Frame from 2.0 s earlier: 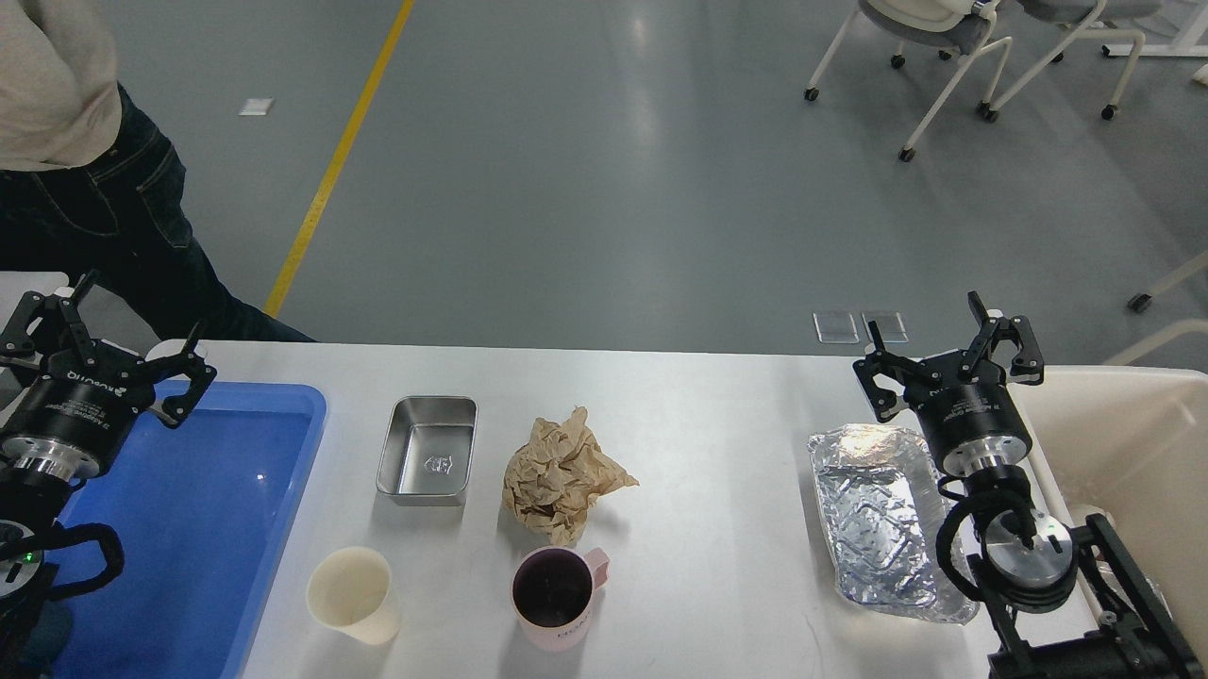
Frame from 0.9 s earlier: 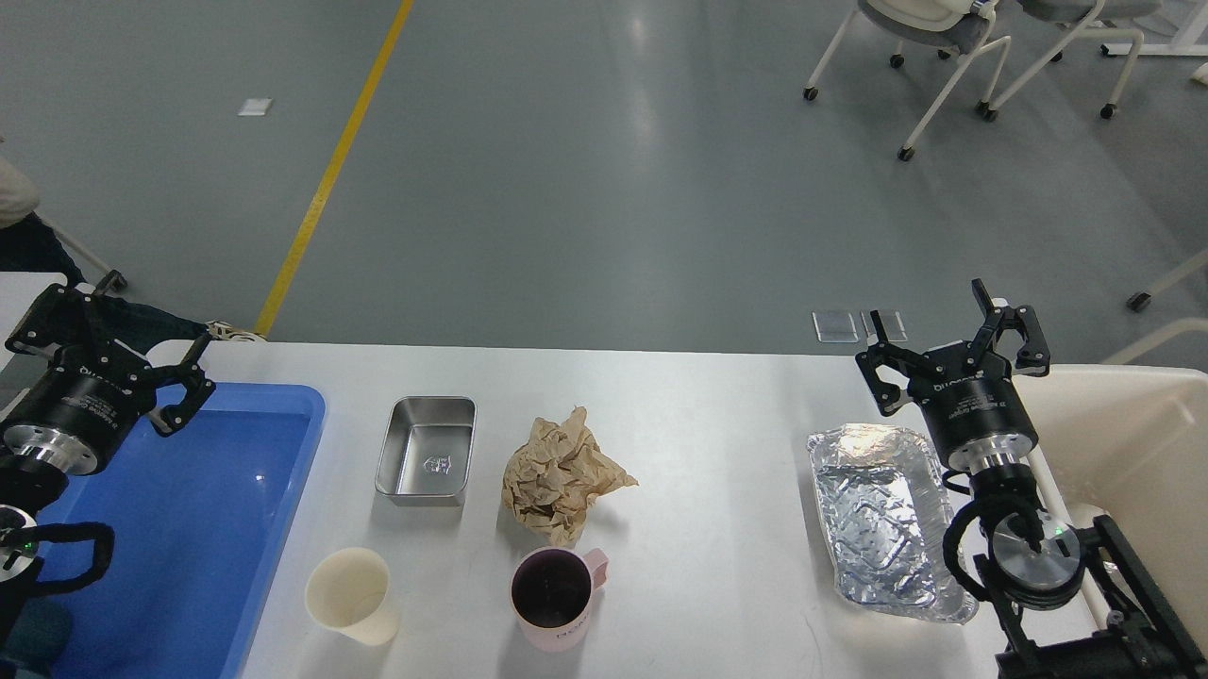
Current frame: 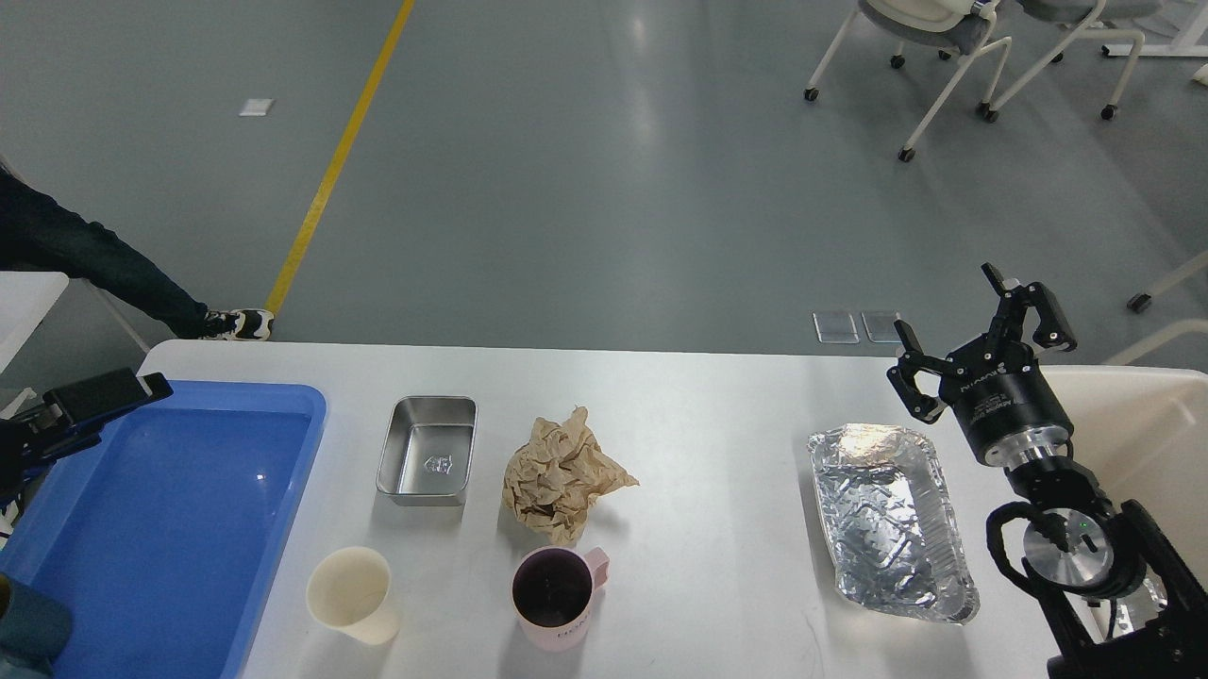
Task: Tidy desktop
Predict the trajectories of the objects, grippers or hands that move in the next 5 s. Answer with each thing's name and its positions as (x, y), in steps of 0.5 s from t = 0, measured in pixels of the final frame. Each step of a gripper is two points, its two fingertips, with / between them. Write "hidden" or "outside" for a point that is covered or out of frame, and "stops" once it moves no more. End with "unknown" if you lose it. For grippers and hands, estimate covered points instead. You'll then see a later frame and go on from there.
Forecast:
pink mug: (559, 596) (559, 596) (559, 596) (559, 596) (559, 596) (564, 582) (594, 503) (588, 316) (316, 294) (209, 443) (133, 564)
robot's left gripper: (166, 384)/(98, 430) (319, 353)/(257, 383) (505, 464)/(440, 449) (538, 531)/(480, 504) (558, 556)/(515, 533) (529, 557)/(524, 554) (547, 512)/(547, 512) (559, 291)/(559, 290) (254, 298)/(253, 298) (121, 484)/(119, 485) (91, 560)/(78, 562)
robot's right gripper: (982, 259)/(903, 310) (983, 260)/(905, 314) (1002, 263)/(926, 318) (1011, 266)/(935, 321) (1015, 265)/(939, 321) (1019, 264)/(942, 319) (1020, 262)/(943, 317) (1014, 261)/(937, 316) stops

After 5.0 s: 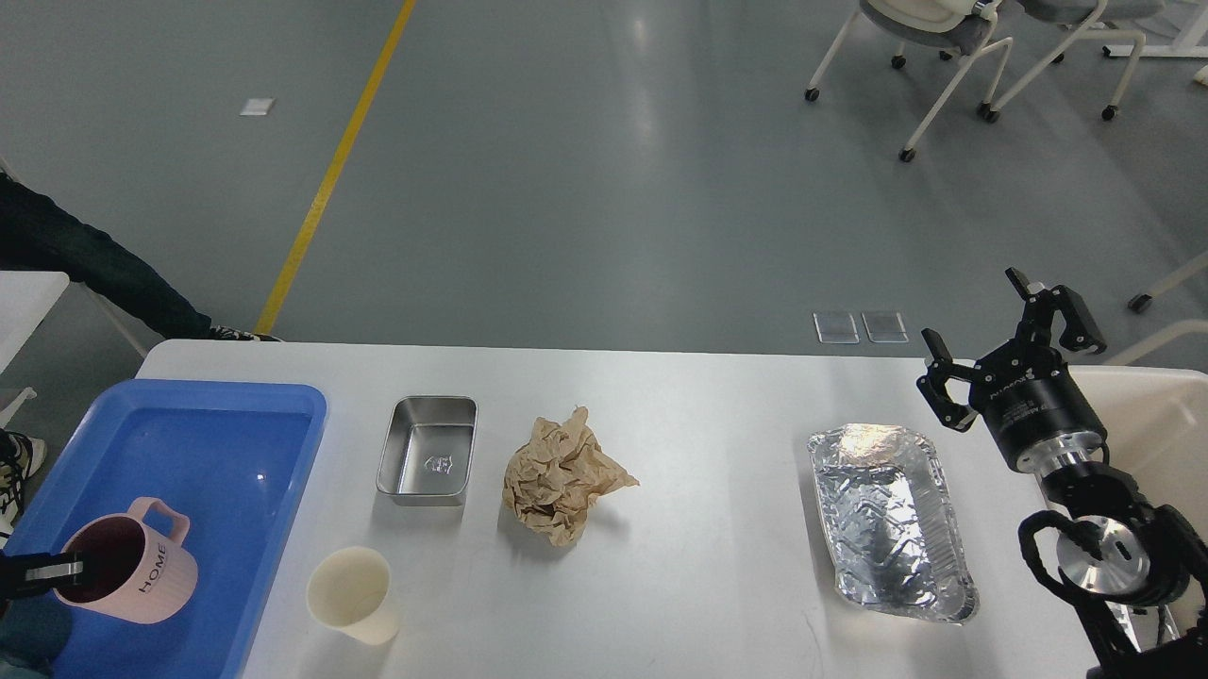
small steel tray: (428, 449) (428, 449) (428, 449) (428, 449) (428, 449) (428, 449) (428, 449) (428, 449) (430, 429) (401, 251) (250, 273)
robot's left gripper: (87, 558)/(79, 559) (119, 556)/(29, 571) (128, 384)/(41, 397) (177, 299)/(92, 301) (303, 372)/(239, 391) (427, 428)/(366, 439) (412, 434)/(367, 439) (384, 452)/(377, 452) (395, 419)/(394, 419) (357, 246)/(356, 246) (173, 291)/(168, 292)
robot's right gripper: (1007, 263)/(931, 319) (1006, 264)/(930, 319) (1008, 264)/(932, 319) (1014, 266)/(939, 322) (1021, 265)/(945, 322) (1046, 260)/(971, 318) stops

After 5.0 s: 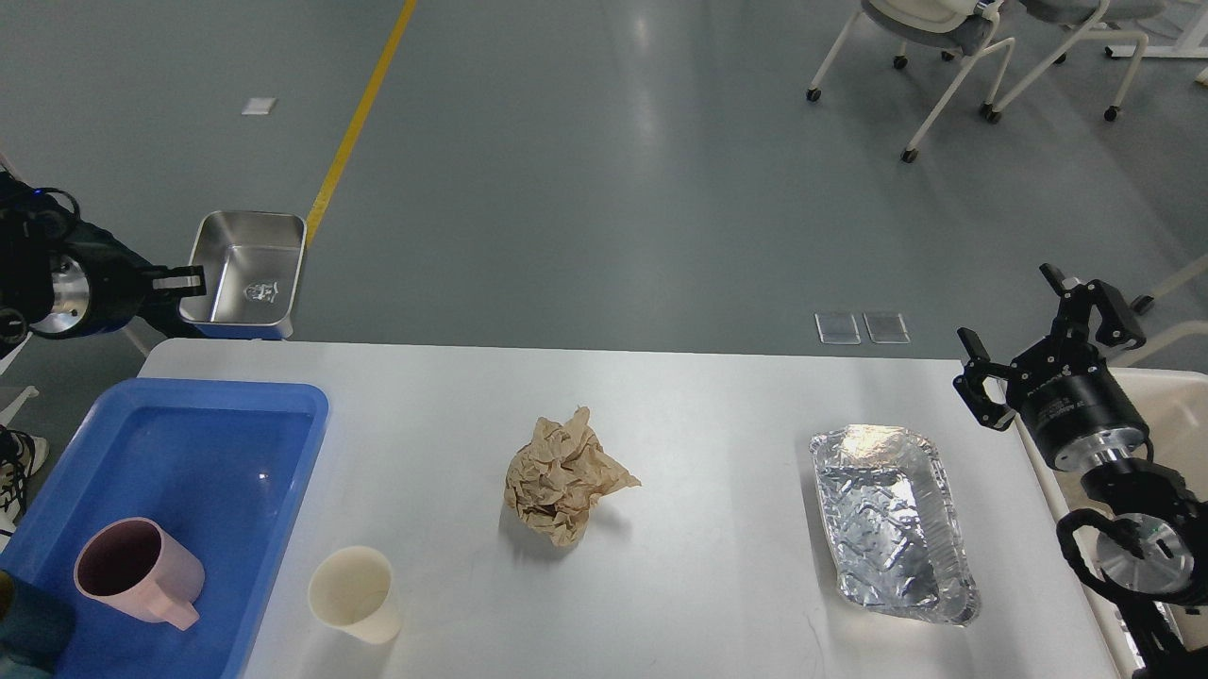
small steel tray: (245, 274) (207, 351) (168, 428) (162, 439) stops
robot's left gripper: (166, 295)/(162, 296) (129, 420)/(120, 422) (176, 315)/(122, 363) (129, 195)/(199, 257) (145, 290)/(232, 328) (175, 314)/(253, 356) (200, 313)/(275, 355) (238, 332)/(303, 379) (246, 340)/(309, 387) stops
robot's right gripper: (1040, 260)/(965, 319) (1038, 265)/(964, 323) (1037, 270)/(963, 328) (1022, 271)/(959, 333) (976, 339)/(977, 399) (1071, 529)/(1140, 565) (1119, 586)/(1200, 615) (1017, 555)/(1043, 635) (903, 574)/(900, 655) (932, 564)/(923, 642) (921, 557)/(914, 601)

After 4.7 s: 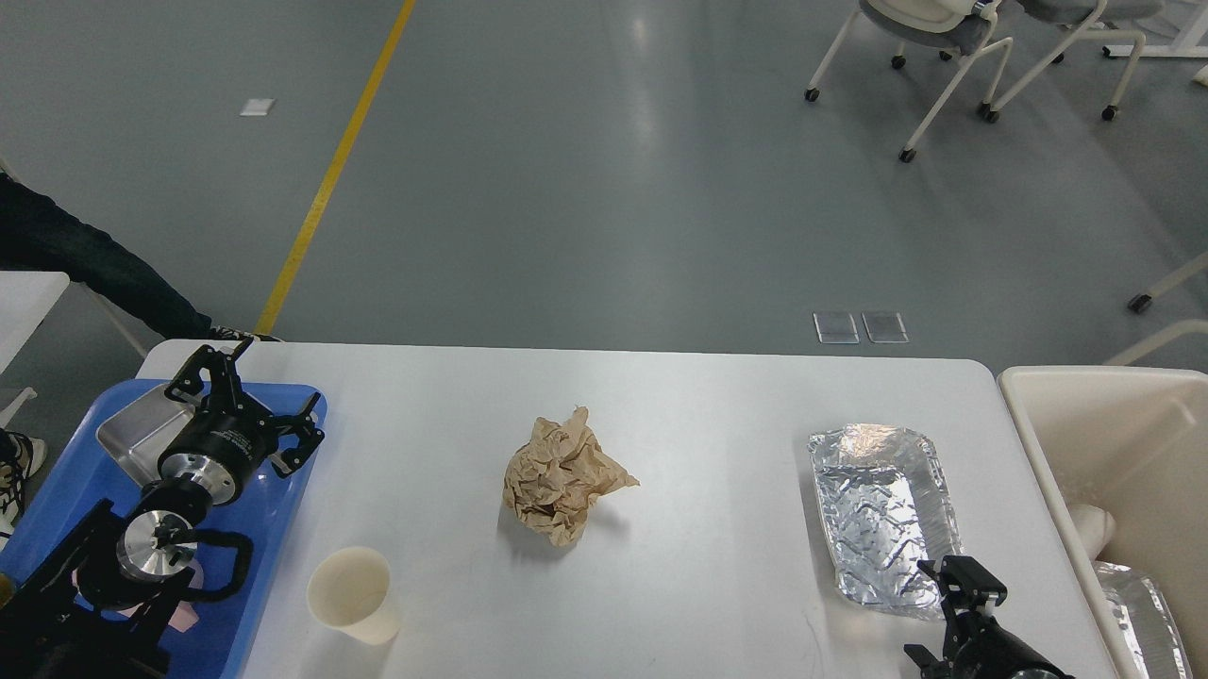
aluminium foil tray: (891, 521) (884, 505) (873, 494) (892, 461) (972, 379) (938, 373) (825, 406) (698, 450) (675, 463) (664, 454) (666, 426)
robot's left gripper: (255, 345)/(316, 394) (252, 344)/(313, 393) (248, 344)/(309, 393) (246, 343)/(307, 393) (229, 336)/(290, 387) (207, 333)/(269, 384) (201, 330)/(263, 382) (179, 331)/(241, 384) stops
robot's right gripper: (922, 560)/(910, 637) (909, 563)/(906, 593) (891, 574)/(891, 574) (904, 556)/(904, 556) (1041, 463)/(1041, 463) (1001, 449)/(1001, 449) (891, 454)/(891, 454) (782, 464)/(782, 464) (765, 467)/(765, 467) (744, 448)/(744, 448) (751, 437)/(751, 437)

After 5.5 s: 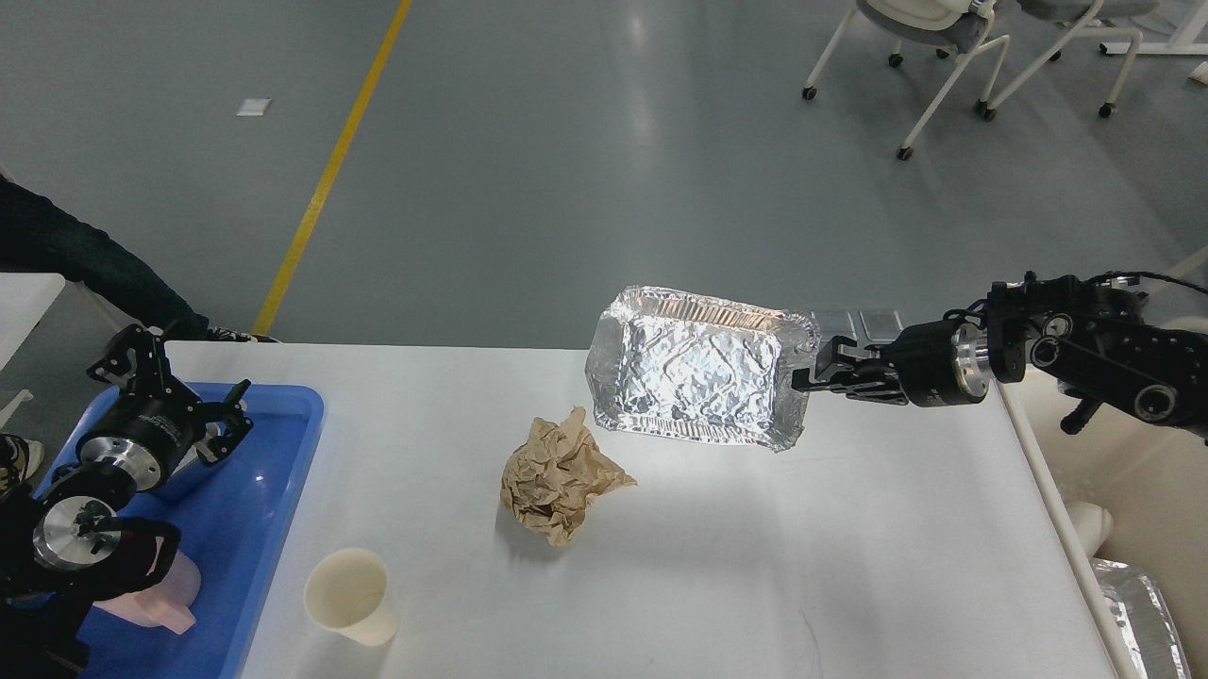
aluminium foil tray: (700, 368) (709, 381) (688, 423) (645, 475) (653, 461) (662, 453) (668, 452) (668, 452) (670, 451) (669, 453) (657, 442)
robot's left gripper: (183, 326)/(244, 381) (184, 328)/(245, 383) (191, 329)/(251, 384) (178, 324)/(235, 381) (132, 224)/(108, 289) (79, 366)/(10, 412) (182, 434)/(116, 469) (323, 522)/(261, 522) (325, 552)/(274, 546) (325, 573)/(322, 572) (312, 564)/(312, 564)
robot's right gripper: (786, 382)/(786, 382) (818, 405)/(818, 405) (760, 444)/(760, 444) (731, 478)/(731, 478) (747, 462)/(747, 462) (751, 458)/(751, 458) (760, 456)/(760, 456) (756, 460)/(756, 460) stops

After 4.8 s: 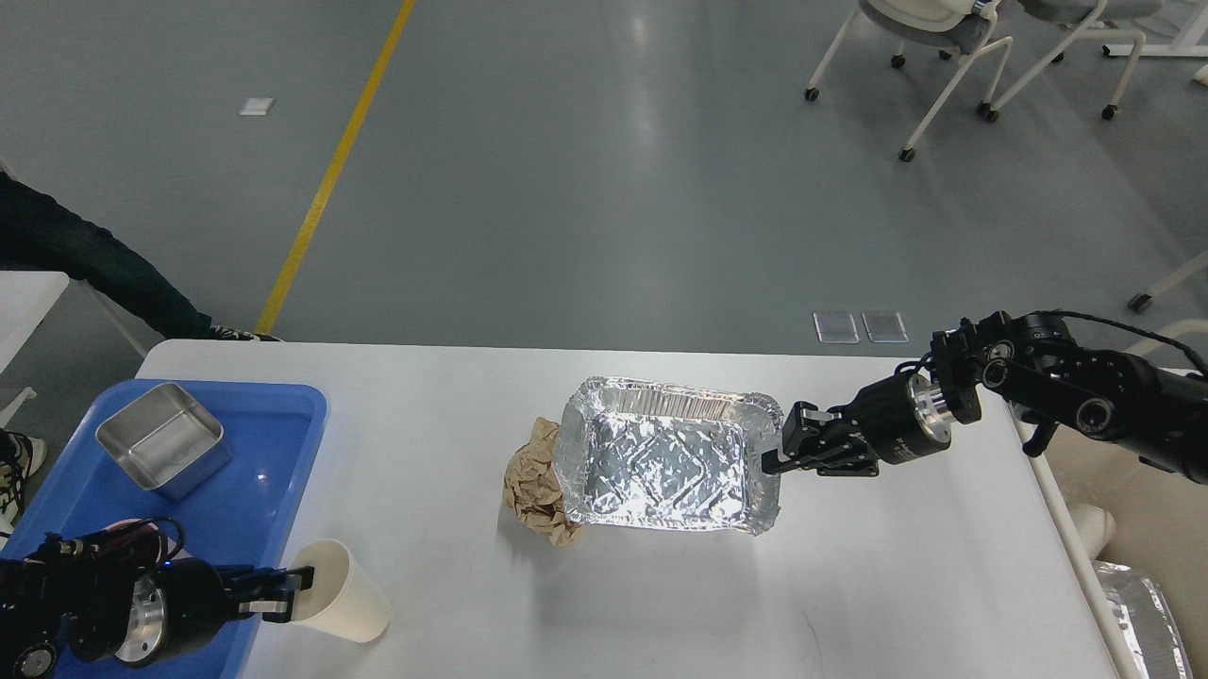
aluminium foil tray: (668, 455) (634, 420) (604, 434) (598, 443) (591, 443) (591, 443) (593, 445) (597, 447) (600, 452) (604, 458) (612, 440)
white paper cup: (336, 592) (332, 548) (290, 380) (362, 272) (581, 365) (619, 408) (664, 438) (667, 442) (670, 453) (673, 461) (684, 449)
robot's left gripper: (310, 569)/(310, 569) (314, 537)/(314, 537) (260, 351)/(260, 351) (335, 234)/(335, 234) (561, 316)/(560, 316) (609, 370)/(605, 366) (651, 411)/(604, 368) (595, 323)/(536, 289) (209, 303)/(137, 307) (100, 397)/(30, 423) (263, 392)/(197, 398)
robot's right gripper: (757, 464)/(757, 464) (723, 438)/(723, 438) (693, 454)/(693, 454) (689, 462)/(689, 462) (683, 460)/(683, 460) (683, 459)/(683, 459) (684, 462)/(684, 462) (689, 464)/(689, 464) stops

